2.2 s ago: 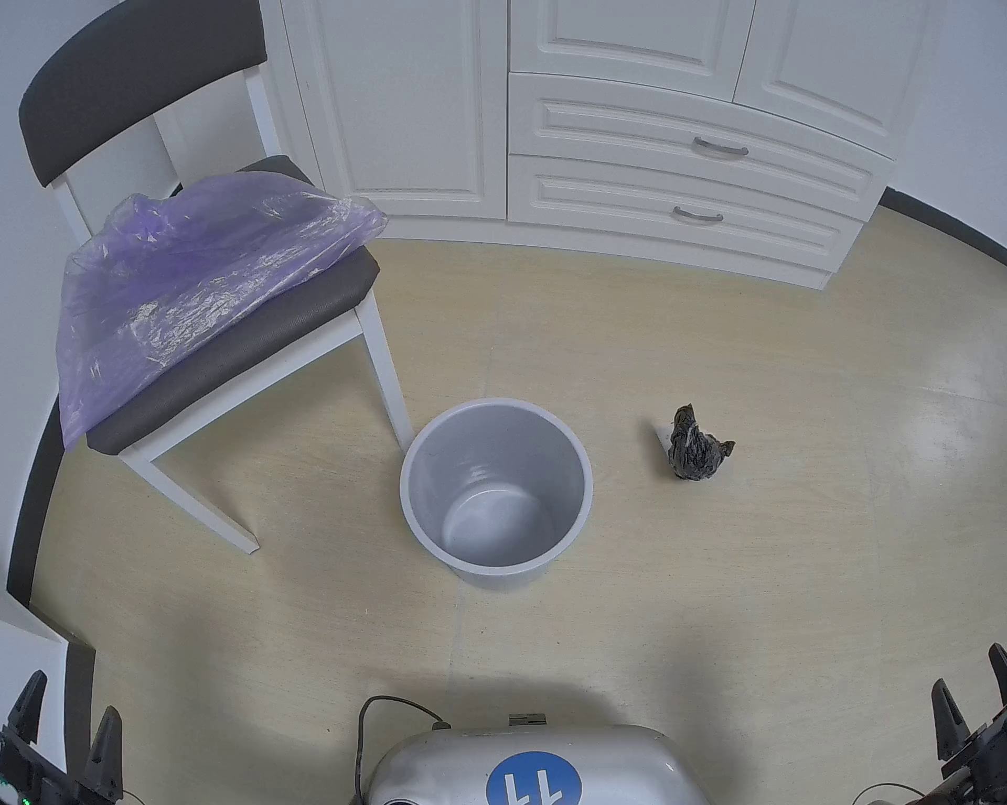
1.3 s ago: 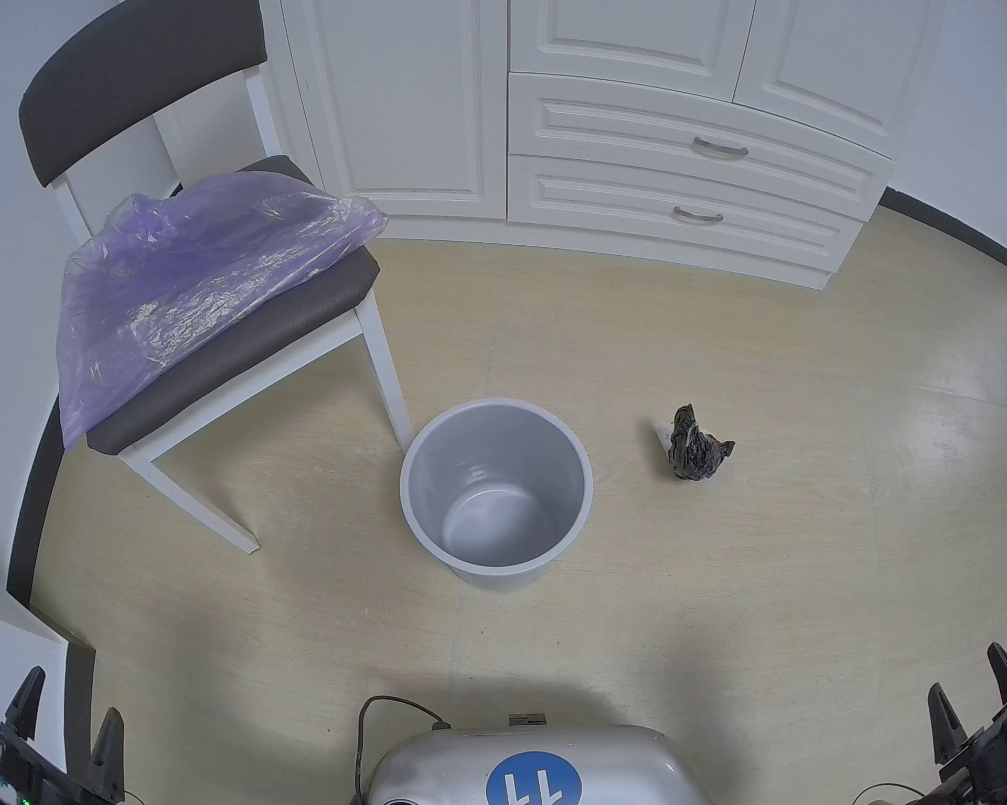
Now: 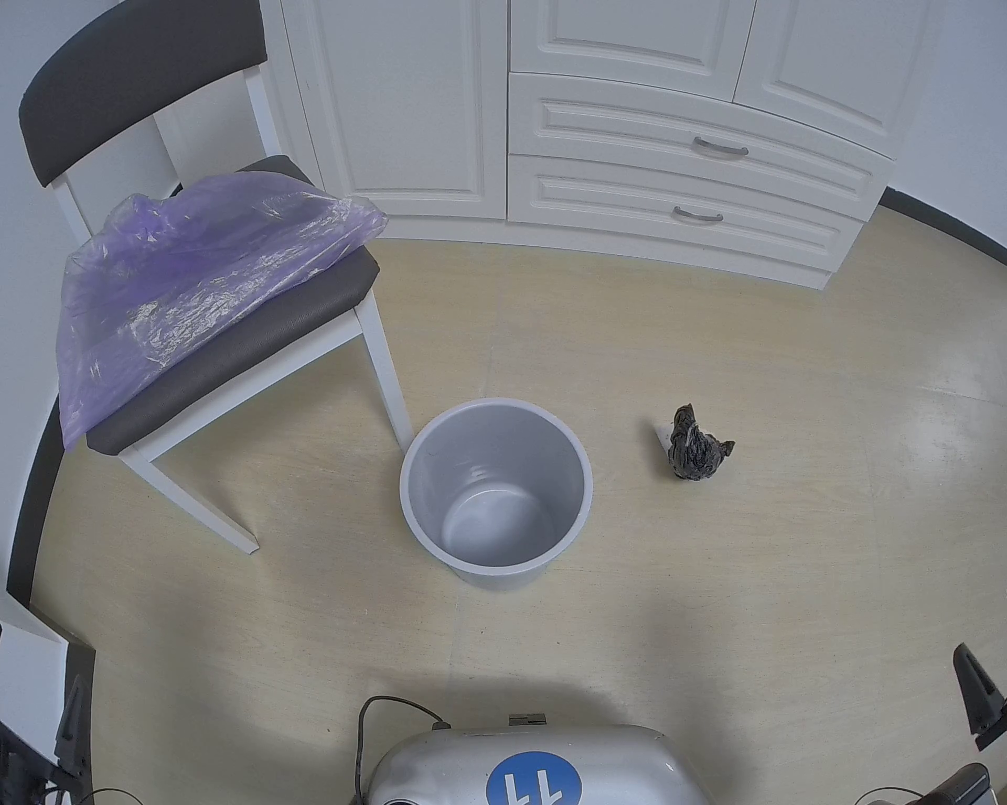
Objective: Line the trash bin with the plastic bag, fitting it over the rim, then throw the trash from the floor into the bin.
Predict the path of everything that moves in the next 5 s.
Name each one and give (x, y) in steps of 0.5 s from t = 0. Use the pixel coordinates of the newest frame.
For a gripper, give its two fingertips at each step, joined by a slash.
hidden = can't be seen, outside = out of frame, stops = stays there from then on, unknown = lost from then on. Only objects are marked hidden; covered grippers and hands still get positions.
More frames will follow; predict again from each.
robot's left gripper: outside/(80, 675) outside/(81, 632) outside/(73, 595) outside/(58, 556) outside/(65, 456) outside/(50, 464) outside/(42, 482) outside/(41, 478) outside/(55, 505) outside/(53, 467) (5, 443)/(62, 450)
robot's right gripper: (962, 644)/outside (1006, 455)/outside (967, 290)/(989, 288) (915, 313)/(948, 308) (903, 327)/(940, 312) (890, 290)/(947, 297) (887, 243)/(959, 265) (881, 299)/(965, 289) (842, 334)/(928, 319) (821, 323)/(906, 316) (808, 330)/(894, 322)

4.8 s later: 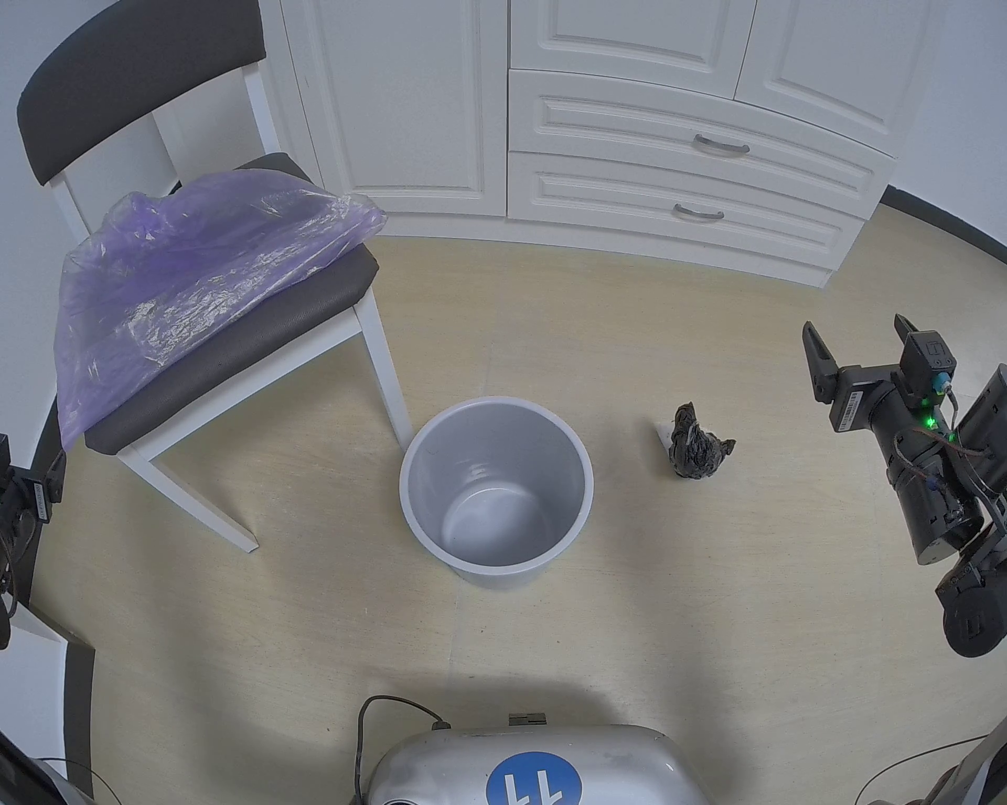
purple plastic bag: (192, 278) (192, 277) (192, 275) (192, 275) (192, 275) (192, 275) (192, 270) (194, 261) (199, 258) stops
robot's left gripper: (1, 445)/(59, 457) (7, 438)/(63, 439) outside/(51, 370) (14, 422)/(72, 417) (15, 440)/(74, 440) (19, 444)/(77, 443) (13, 428)/(69, 419) (5, 409)/(62, 397) (25, 408)/(80, 395) (24, 405)/(76, 386) (19, 393)/(69, 368)

